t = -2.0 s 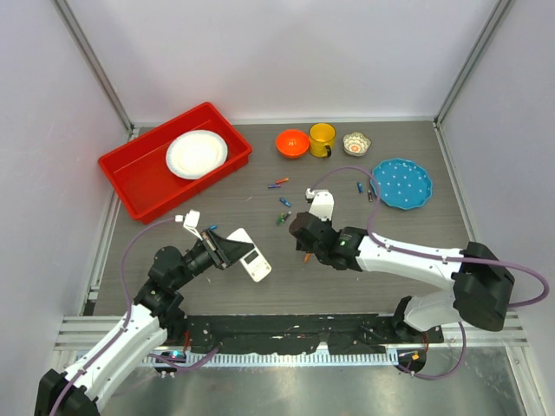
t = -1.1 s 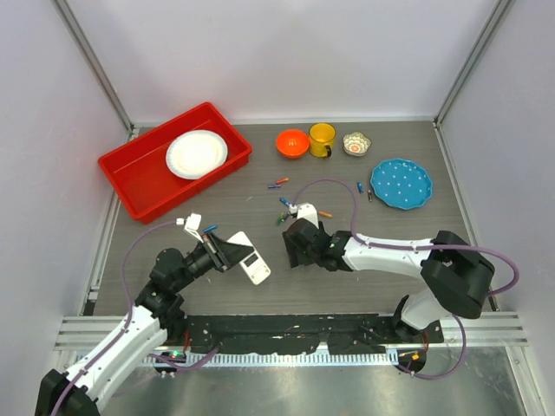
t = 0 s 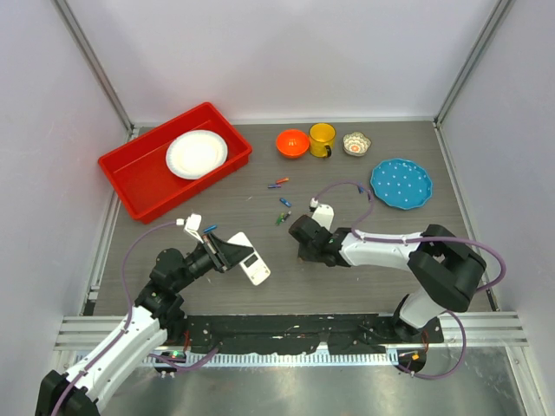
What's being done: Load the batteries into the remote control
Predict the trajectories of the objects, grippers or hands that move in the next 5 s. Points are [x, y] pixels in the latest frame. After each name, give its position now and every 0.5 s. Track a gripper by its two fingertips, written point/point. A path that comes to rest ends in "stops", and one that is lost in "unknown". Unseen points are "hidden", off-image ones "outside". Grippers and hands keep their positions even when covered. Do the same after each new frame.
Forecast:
orange battery: [304, 257] [315, 252] hidden hidden hidden [289, 218] hidden [290, 218] [290, 218] [290, 218] hidden
robot's right gripper: [303, 252]/[304, 252] [319, 242]/[319, 243] [311, 235]/[311, 236] [310, 234]/[313, 240] [307, 226]/[314, 233] [298, 226]/[309, 224] [281, 222]/[302, 209] [287, 223]/[305, 209] [285, 225]/[301, 213] [283, 225]/[298, 212] [281, 223]/[294, 211]

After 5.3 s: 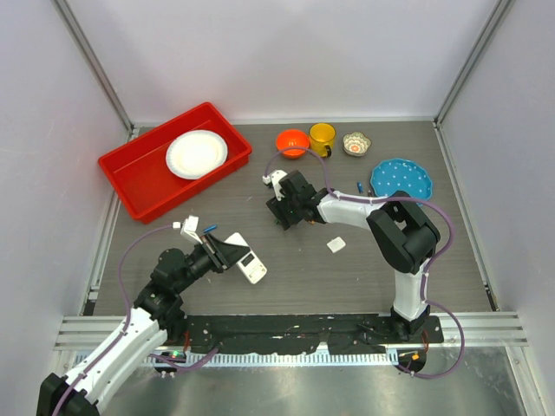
robot's right gripper: [281, 222]/[293, 212] [281, 222]/[294, 212] [284, 223]/[294, 214] [291, 226]/[302, 220] [296, 213]/[310, 216] [294, 236]/[307, 241] [297, 242]/[310, 245] [298, 244]/[312, 246] [297, 244]/[312, 246] [291, 238]/[314, 241] [288, 233]/[299, 224]

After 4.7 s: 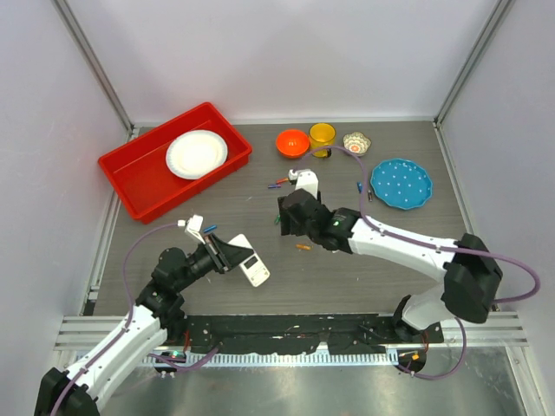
white remote control: [249, 260] [249, 261] [249, 262] [249, 262] [250, 261] [252, 261] [262, 257] [271, 252] [279, 250] stops
robot's left gripper: [250, 250]/[252, 249] [249, 251]/[252, 250] [250, 252]/[252, 251] [250, 252]/[252, 251] [250, 252]/[252, 251] [253, 252]/[255, 251] [280, 233]/[281, 232] [291, 232]/[291, 232] [287, 244]/[288, 244] stops
robot's right gripper: [285, 221]/[305, 217] [292, 245]/[301, 236] [295, 249]/[304, 241] [296, 249]/[302, 243] [299, 246]/[299, 246] [298, 221]/[298, 221] [297, 228]/[298, 227] [295, 249]/[295, 248] [277, 267]/[277, 266] [270, 271]/[270, 270] [272, 272]/[272, 271]

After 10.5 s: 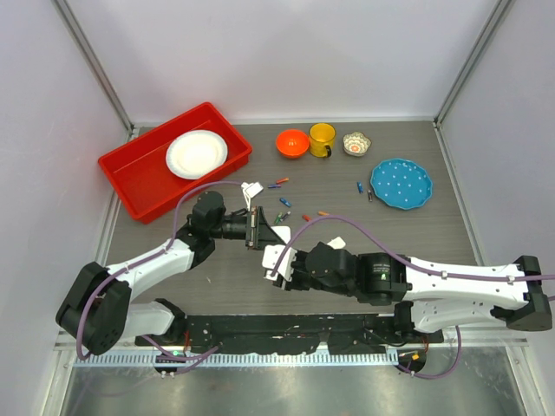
robot's right gripper: [274, 271]/[277, 259] [275, 283]/[277, 266] [274, 288]/[275, 272] [271, 284]/[272, 273] [272, 279]/[273, 275] [274, 280]/[275, 277] [278, 285]/[279, 274] [277, 285]/[278, 272] [274, 283]/[275, 268] stops

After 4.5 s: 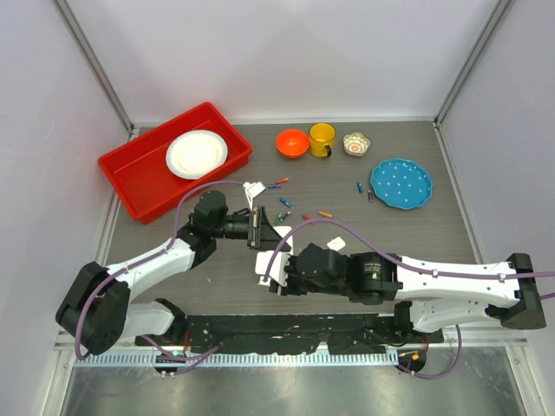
white remote control: [283, 254] [283, 254] [283, 255] [284, 253] [285, 249] [287, 243] [288, 238] stops
robot's left gripper: [290, 249]/[291, 248] [290, 248]/[291, 248] [290, 249]/[291, 248] [290, 249]/[291, 248] [292, 243]/[293, 242] [293, 234]/[294, 233] stops
robot's right gripper: [272, 279]/[274, 267] [272, 280]/[274, 269] [272, 282]/[274, 268] [273, 283]/[275, 266] [275, 246]/[299, 222] [278, 252]/[301, 235] [281, 264]/[303, 247] stops

